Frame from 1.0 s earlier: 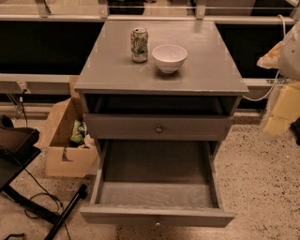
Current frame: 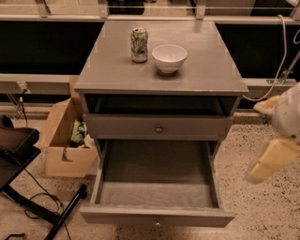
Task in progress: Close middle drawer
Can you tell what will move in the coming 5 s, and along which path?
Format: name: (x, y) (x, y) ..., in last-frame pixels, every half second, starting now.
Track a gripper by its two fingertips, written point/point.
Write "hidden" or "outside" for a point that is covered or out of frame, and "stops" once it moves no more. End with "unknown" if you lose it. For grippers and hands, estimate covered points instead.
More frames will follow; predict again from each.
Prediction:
robot gripper: (255, 107)/(249, 180) (239, 148)/(226, 210) (225, 188)/(209, 233) (207, 214)/(197, 238) (201, 223)/(193, 238) (198, 224)/(188, 238) outside outside outside outside outside

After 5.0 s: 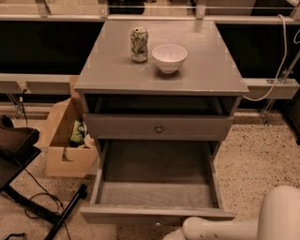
gray wooden drawer: (157, 182) (157, 174) (157, 167) (157, 161) (157, 159) (157, 156) (157, 151) (157, 146) stops
robot gripper: outside outside outside (153, 206)/(145, 216) (153, 201)/(145, 211) (156, 194)/(148, 204) (164, 186)/(156, 194) (172, 177)/(165, 185) (174, 174)/(167, 181) (177, 182)/(170, 190) (185, 194)/(179, 201)

